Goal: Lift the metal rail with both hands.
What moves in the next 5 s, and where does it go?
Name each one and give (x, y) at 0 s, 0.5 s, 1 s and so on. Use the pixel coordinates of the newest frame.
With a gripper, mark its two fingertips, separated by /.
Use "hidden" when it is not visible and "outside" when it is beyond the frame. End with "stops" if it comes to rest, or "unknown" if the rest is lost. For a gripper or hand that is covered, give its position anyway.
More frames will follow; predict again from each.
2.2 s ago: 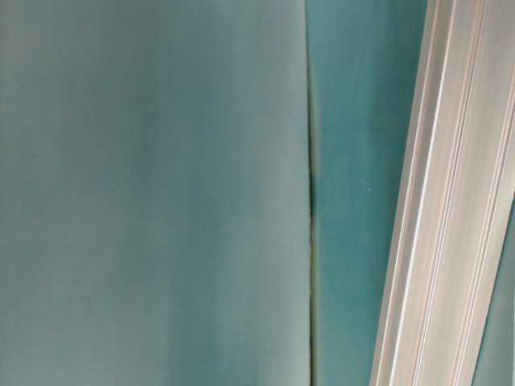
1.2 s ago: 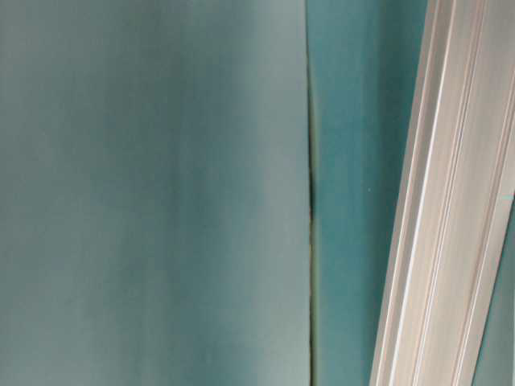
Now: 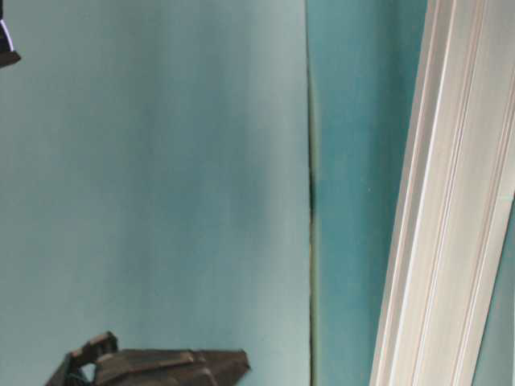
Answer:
aluminium rail: (455, 193) (455, 193) (455, 193) (455, 193) (455, 193) (455, 193) (455, 193) (455, 193) (403, 191) (312, 182) (211, 165)
left gripper: (246, 359)/(270, 384) (260, 332)/(297, 384) (308, 328)/(351, 379) (355, 330)/(403, 377) (376, 334)/(424, 379) (397, 339)/(445, 381) (407, 350)/(454, 381) (407, 352)/(454, 381) (357, 356)/(402, 384) (280, 351)/(322, 381) (195, 343)/(235, 373)

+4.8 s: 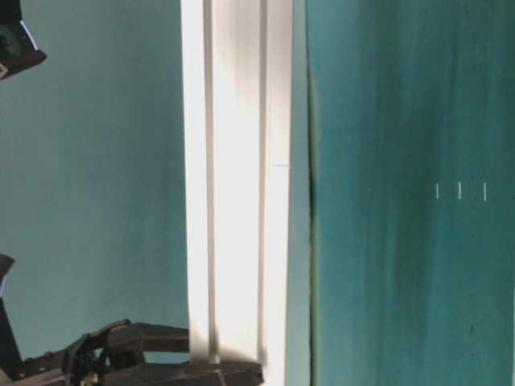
aluminium rail: (237, 170) (173, 157) (38, 135) (30, 141) (114, 161) (252, 177) (339, 186) (398, 192) (423, 193) (447, 194) (452, 195)
left gripper: (222, 342)/(262, 373) (154, 344)/(195, 373) (16, 346)/(52, 370) (5, 355)/(33, 375) (96, 370)/(132, 384) (229, 378)/(265, 384) (310, 383)/(351, 384) (366, 384)/(409, 384) (390, 384)/(433, 384) (414, 384)/(457, 384) (419, 384)/(462, 384)
right gripper: outside outside outside outside outside outside outside (380, 0)/(420, 0) (401, 0)/(442, 0) (422, 0)/(464, 0) (426, 0)/(468, 0)

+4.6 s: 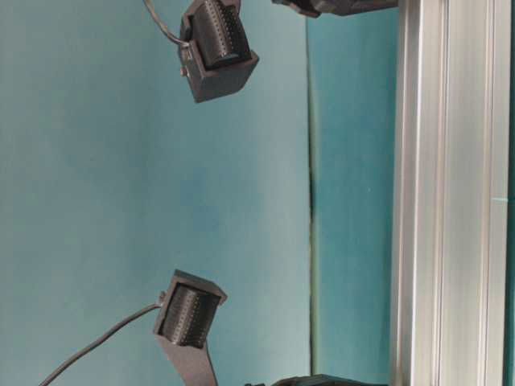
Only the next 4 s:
aluminium rail: (451, 195) (453, 195) (455, 195) (456, 194) (457, 191) stops
left gripper: (417, 384)/(460, 384) (419, 384)/(463, 384) (421, 384)/(465, 384) (420, 384)/(463, 384) (406, 384)/(447, 384) (392, 384)/(430, 384) outside outside outside
right gripper: (425, 0)/(467, 0) (427, 0)/(468, 0) (428, 0)/(470, 0) (428, 0)/(469, 0) (418, 2)/(458, 0) (409, 4)/(446, 0) outside outside outside

